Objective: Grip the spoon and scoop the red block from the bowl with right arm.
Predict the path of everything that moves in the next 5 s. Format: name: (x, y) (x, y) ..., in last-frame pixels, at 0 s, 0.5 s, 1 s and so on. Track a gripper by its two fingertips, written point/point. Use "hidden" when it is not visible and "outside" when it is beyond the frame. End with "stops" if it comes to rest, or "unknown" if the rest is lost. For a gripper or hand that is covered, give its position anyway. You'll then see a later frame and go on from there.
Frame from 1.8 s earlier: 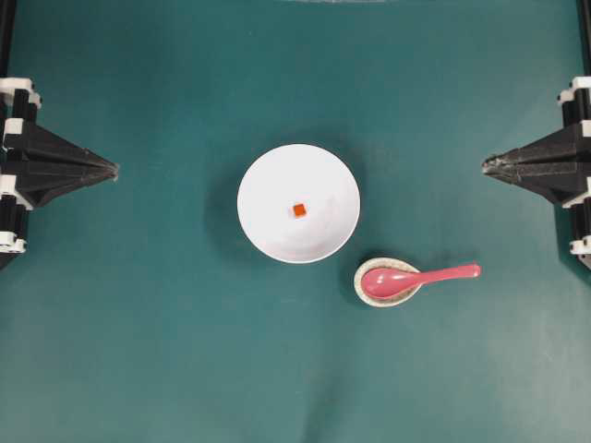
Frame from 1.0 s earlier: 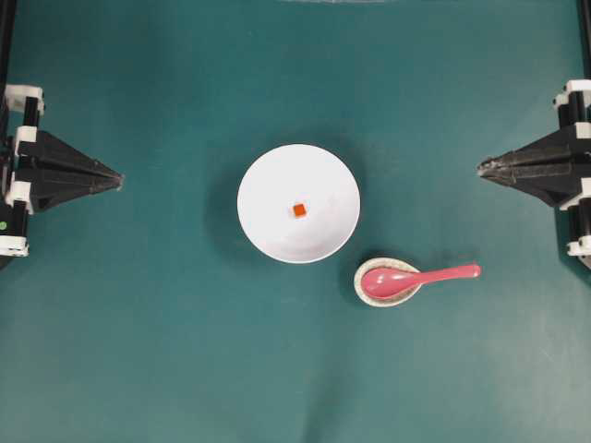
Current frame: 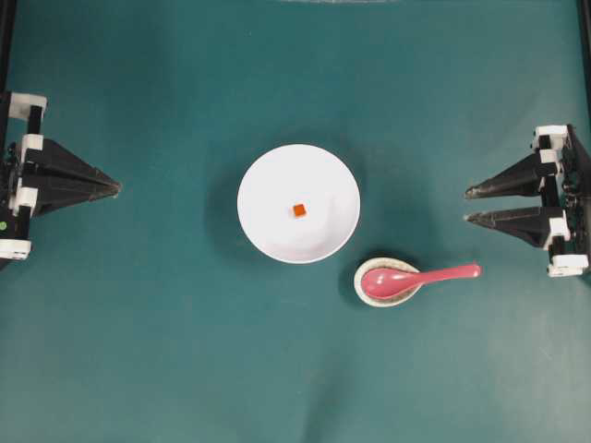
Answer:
robot's right gripper: (478, 231)/(473, 181) (478, 249)/(472, 202) (477, 272)/(468, 225) (465, 275)/(459, 230) (463, 279)/(459, 236) (459, 298)/(454, 251) (460, 298)/(455, 252) (459, 297)/(454, 251) (459, 296)/(454, 251) (454, 295)/(449, 249) (453, 297)/(448, 251)

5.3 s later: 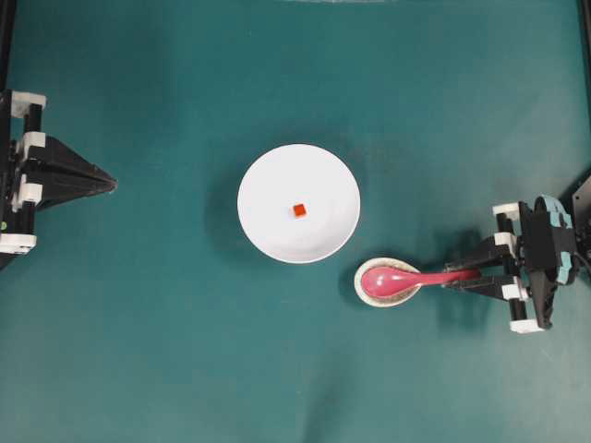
pink spoon: (414, 281) (414, 283) (414, 276) (409, 245) (399, 202) (385, 196) (365, 202) (349, 201) (341, 201) (339, 204) (331, 205)
robot's right gripper: (453, 293)/(449, 261) (454, 295)/(449, 263) (458, 291)/(452, 258) (457, 258)/(453, 225) (444, 214)/(445, 181) (430, 198)/(432, 164) (400, 202)/(403, 169) (374, 200)/(376, 168) (362, 197)/(365, 165) (360, 201)/(363, 170) (353, 202)/(356, 171)

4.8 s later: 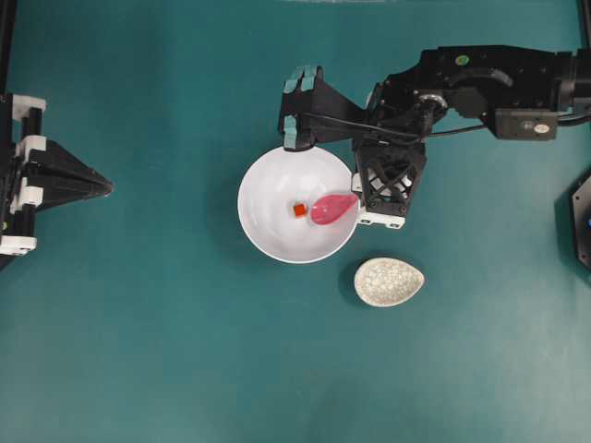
pink spoon: (338, 206) (319, 203) (304, 201) (296, 200) (294, 200) (291, 199) (296, 201) (302, 204) (311, 207) (323, 209) (334, 210)
small red block: (299, 210) (286, 208) (271, 207) (263, 206) (261, 204) (260, 202) (258, 198) hidden hidden hidden (301, 210)
robot's right gripper: (357, 202)/(360, 171) (337, 199)/(340, 168) (321, 199)/(326, 169) (314, 199)/(319, 169) (308, 198)/(313, 168) (307, 199)/(313, 169) (317, 204)/(324, 175) (319, 204)/(327, 174) (332, 206)/(338, 176) (355, 205)/(363, 175) (355, 206)/(363, 176)

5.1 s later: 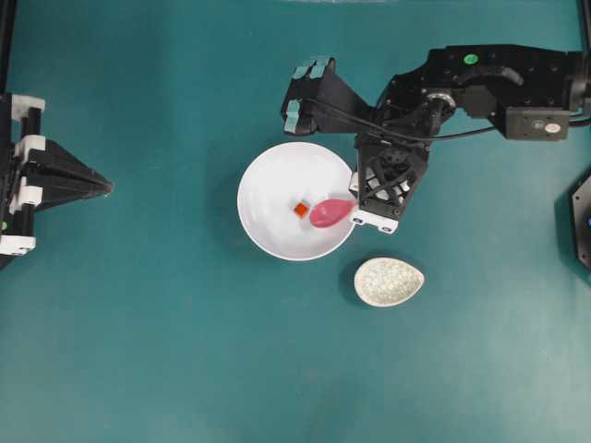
pink spoon: (336, 210) (328, 210) (299, 199) (291, 194) (287, 190) (282, 184) (280, 183) (287, 187) (289, 190) stops
small red block: (301, 210) (298, 208) (271, 194) (262, 189) (258, 187) (253, 184) (250, 184) (250, 185) (249, 188) (252, 189) (261, 191)
robot's right gripper: (355, 207)/(363, 177) (343, 207)/(351, 178) (315, 197)/(324, 167) (308, 192)/(317, 163) (304, 188)/(314, 158) (300, 183)/(309, 153) (295, 181)/(304, 151) (307, 189)/(316, 160) (308, 190)/(317, 161) (311, 197)/(320, 168) (310, 198)/(319, 169)

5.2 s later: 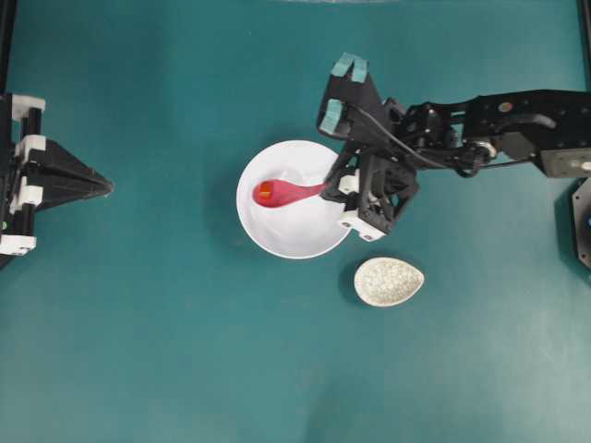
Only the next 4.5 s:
pink spoon: (294, 192) (306, 193) (308, 192) (311, 191) (314, 184) (316, 176) (316, 172) stops
small red block: (265, 191) (276, 192) (278, 190) (281, 188) (283, 181) (284, 174) (284, 169) stops
robot's right gripper: (319, 200)/(327, 171) (337, 203)/(344, 173) (356, 203)/(362, 172) (352, 200)/(358, 168) (352, 194)/(358, 161) (363, 185)/(369, 151) stops

